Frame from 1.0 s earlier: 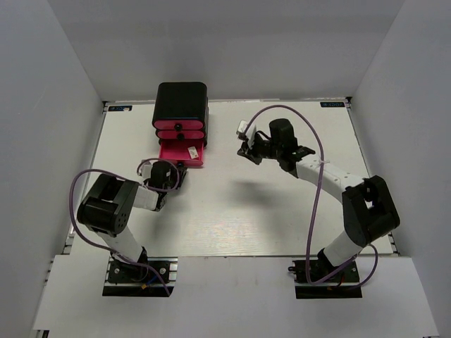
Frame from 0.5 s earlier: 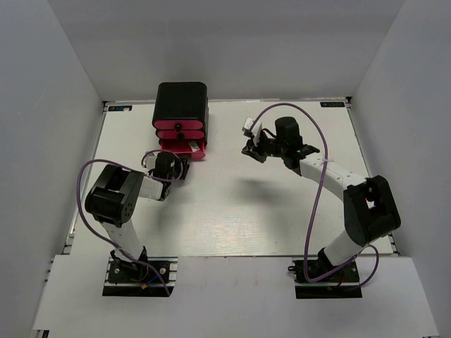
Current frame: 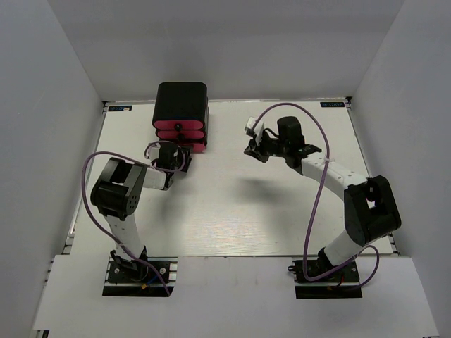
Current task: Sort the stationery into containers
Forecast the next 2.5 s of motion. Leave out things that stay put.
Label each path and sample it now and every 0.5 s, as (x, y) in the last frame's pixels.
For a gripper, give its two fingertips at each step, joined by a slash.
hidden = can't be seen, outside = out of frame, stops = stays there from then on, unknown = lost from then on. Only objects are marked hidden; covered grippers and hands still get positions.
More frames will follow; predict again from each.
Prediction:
robot's left gripper: (189, 158)/(191, 147) (188, 155)/(190, 143) (188, 154)/(191, 146) (183, 163)/(184, 157) (179, 159)/(180, 149) (181, 169)/(182, 163)
robot's right gripper: (244, 152)/(245, 150) (247, 150)/(248, 149) (247, 151)/(247, 150) (247, 152)/(247, 151) (247, 154)/(248, 153) (245, 166)/(253, 148)

